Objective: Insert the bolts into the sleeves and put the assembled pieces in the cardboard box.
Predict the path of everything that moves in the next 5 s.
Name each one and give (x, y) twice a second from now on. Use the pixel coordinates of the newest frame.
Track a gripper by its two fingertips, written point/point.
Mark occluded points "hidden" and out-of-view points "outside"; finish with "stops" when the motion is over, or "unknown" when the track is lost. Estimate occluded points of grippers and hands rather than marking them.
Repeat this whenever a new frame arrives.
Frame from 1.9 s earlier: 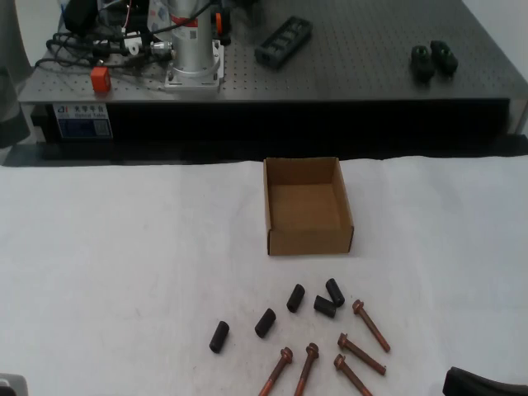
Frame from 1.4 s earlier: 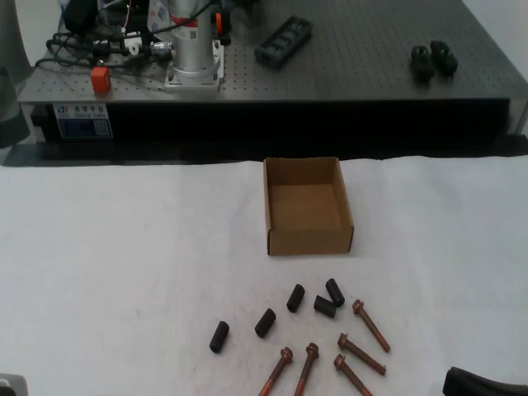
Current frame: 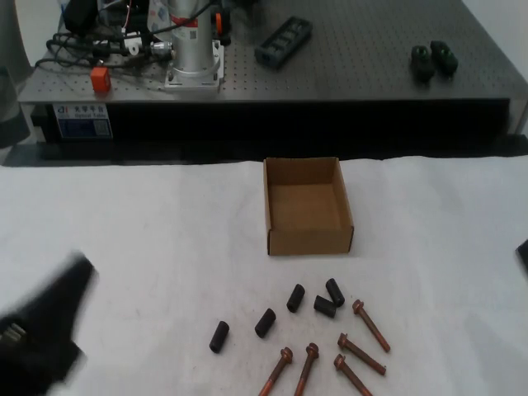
black sleeve: (219, 337) (219, 337) (219, 337) (219, 337) (219, 337) (219, 337) (219, 337) (220, 339) (258, 287) (288, 261) (293, 271)
copper-coloured bolt: (371, 325) (371, 325) (371, 325) (371, 325) (372, 320) (374, 292) (374, 265) (365, 244) (335, 192) (307, 180) (299, 209)
left gripper: (78, 255)/(90, 265) (121, 262)/(133, 274) (163, 269)/(175, 283) (198, 274)/(212, 291) (206, 278)/(222, 297) (210, 305)/(229, 320) (213, 328)/(234, 338) (212, 334)/(231, 343) (255, 282)/(268, 294) (289, 253)/(299, 268) (293, 262)/(302, 275)
right gripper: (517, 252)/(526, 243) (461, 282)/(477, 266) (404, 311)/(428, 290) (360, 333)/(387, 310) (364, 323)/(381, 308) (366, 291)/(382, 279) (366, 260)/(380, 250) (355, 233)/(369, 223) (327, 180)/(338, 169) (302, 165)/(312, 155) (293, 192)/(302, 183)

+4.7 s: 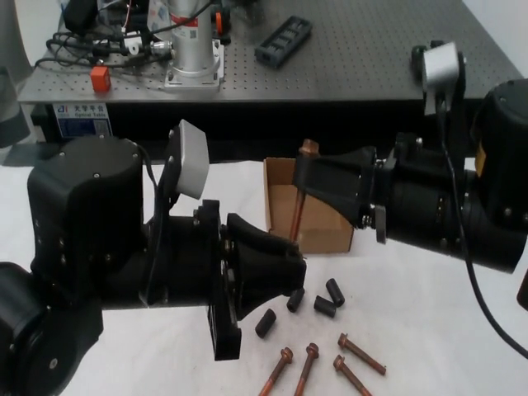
black sleeve: (292, 267) (294, 274) (290, 272) (290, 164) (299, 184) (290, 208) (290, 213) (290, 213) (290, 213) hidden hidden
copper-coloured bolt: (301, 191) (298, 221) (291, 254) (290, 167) (298, 192) (288, 215) (288, 219) (288, 219) (288, 219) hidden hidden
left gripper: (293, 257)/(303, 273) (294, 266)/(302, 276) (292, 264)/(299, 276) (287, 161)/(299, 169) (292, 183)/(307, 186) (283, 210)/(296, 213) (262, 142)/(285, 147) (219, 106)/(244, 120) (228, 254)/(253, 267) (265, 337)/(290, 356) (264, 351)/(284, 365)
right gripper: (295, 175)/(305, 165) (291, 204)/(300, 196) (278, 247)/(286, 233) (376, 229)/(381, 217) (402, 285)/(408, 275) (387, 337)/(405, 303) (332, 294)/(356, 285) (327, 304)/(348, 295) (343, 306)/(358, 296) (390, 276)/(407, 269) (395, 273)/(411, 264)

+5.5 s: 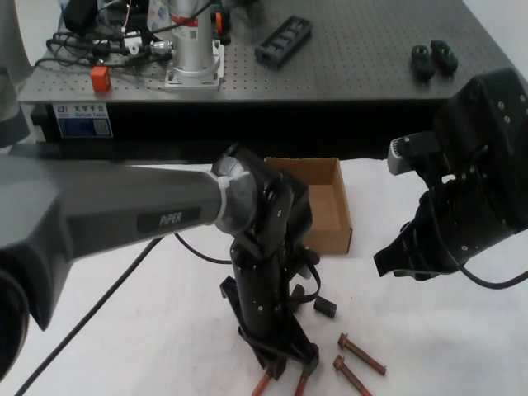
black sleeve: hidden hidden (324, 290) (322, 256) (332, 207) (331, 170) (316, 192) (313, 210) stops
black sleeve: hidden hidden (265, 323) (265, 323) (265, 323) (265, 323) (265, 323) (265, 323) (260, 309) (234, 239) (229, 232)
copper-coloured bolt: (270, 372) (292, 263) (320, 213) (320, 198) (332, 193) (332, 184) (319, 200) (316, 215) stops
left gripper: (264, 365)/(278, 375) (289, 245)/(302, 257) (320, 186)/(330, 196) (320, 175)/(329, 184) (323, 164)/(331, 174) (294, 208)/(308, 229) (265, 291)/(283, 308) (255, 325)/(273, 335) (246, 308)/(262, 318) (224, 234)/(237, 248) (223, 223)/(235, 238)
right gripper: (399, 269)/(415, 260) (368, 313)/(380, 303) (316, 309)/(325, 297) (313, 274)/(323, 263) (322, 226)/(332, 216) (321, 185)/(334, 176) (309, 192)/(327, 185) (308, 171)/(329, 170) (320, 173)/(342, 178) (339, 300)/(358, 290) (354, 356)/(369, 344)

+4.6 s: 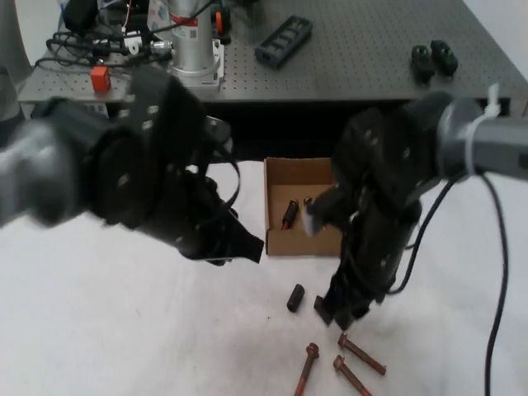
black sleeve: (290, 213) (290, 213) (290, 213) (290, 213) (290, 213) (290, 213) (290, 213) (290, 213) (290, 213) (298, 216) (303, 219)
black sleeve: (229, 224) (229, 234) (257, 272) (288, 269) (293, 252) (296, 238) (289, 213) (280, 166) (286, 189) (284, 201) (283, 204)
copper-coloured bolt: (288, 219) (288, 219) (288, 219) (288, 219) (288, 219) (288, 219) (288, 219) (288, 219) (288, 219) (295, 222) (299, 224)
copper-coloured bolt: (361, 354) (361, 354) (356, 345) (322, 163) (311, 173) (307, 176) (291, 196) (279, 177) (284, 199) (282, 209) (281, 210)
left gripper: (219, 219)/(233, 234) (224, 224)/(235, 238) (252, 265)/(265, 278) (288, 262)/(296, 277) (293, 245)/(301, 259) (295, 231)/(304, 244) (289, 206)/(298, 218) (278, 159)/(291, 169) (280, 189)/(293, 196) (271, 185)/(286, 191) (255, 215)/(272, 222)
right gripper: (343, 326)/(361, 313) (356, 364)/(370, 352) (348, 345)/(362, 336) (315, 153)/(324, 143) (306, 160)/(315, 149) (301, 162)/(312, 151) (301, 167)/(311, 153) (359, 174)/(368, 156) (380, 314)/(395, 286) (364, 375)/(385, 357) (349, 382)/(367, 371)

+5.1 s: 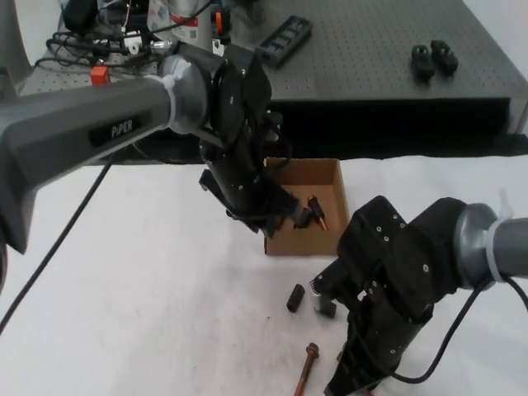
black sleeve: (295, 298) (295, 298) (295, 298) hidden hidden (348, 226) (348, 219) (347, 207) (314, 168) (295, 164) (284, 183)
copper-coloured bolt: (356, 376) (383, 337) (437, 302) (405, 234) (379, 186) (363, 169) (355, 166) (354, 174) (316, 164) (294, 171) (284, 191)
left gripper: (252, 229)/(270, 235) (283, 249)/(302, 261) (285, 295)/(303, 307) (296, 247)/(312, 258) (313, 219)/(326, 229) (337, 219)/(348, 229) (346, 212)/(356, 221) (346, 200)/(356, 209) (309, 166)/(322, 172) (269, 151)/(285, 157) (227, 149)/(247, 157)
right gripper: (349, 383)/(365, 372) (375, 338)/(390, 328) (427, 301)/(442, 290) (395, 233)/(407, 222) (370, 184)/(380, 174) (354, 165)/(364, 154) (346, 163)/(356, 152) (345, 174)/(355, 162) (385, 233)/(392, 221) (382, 271)/(391, 258) (350, 294)/(362, 281)

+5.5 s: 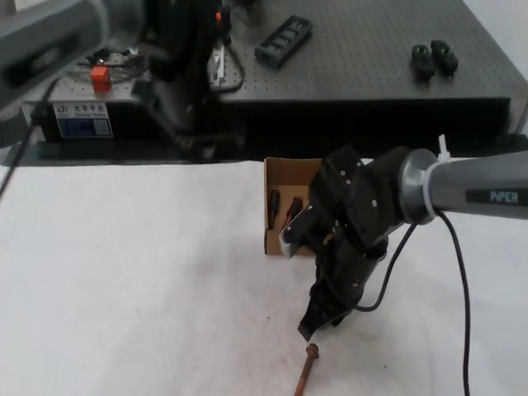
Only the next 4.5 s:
black sleeve: (274, 201) hidden (285, 205) stops
black sleeve: hidden hidden (464, 269) (432, 290) (377, 324) (323, 285) (326, 242) (336, 211) (349, 178) (308, 184)
copper-coloured bolt: (306, 371) (306, 371) (306, 371) (313, 308) (325, 202) (331, 169) (330, 167) (338, 177) (351, 196) (312, 196)
left gripper: (185, 147)/(208, 156) (249, 272)/(270, 281) (295, 353)/(312, 363) (308, 303)/(322, 313) (321, 187)/(332, 196) (329, 148)/(341, 158) (328, 146)/(340, 155) (310, 159)/(321, 170) (280, 183)/(290, 196) (142, 264)/(155, 276)
right gripper: (318, 318)/(334, 303) (376, 290)/(389, 278) (439, 280)/(454, 268) (425, 307)/(439, 295) (371, 341)/(382, 328) (316, 298)/(326, 287) (317, 255)/(328, 245) (326, 225)/(337, 215) (338, 194)/(350, 183) (298, 192)/(314, 186)

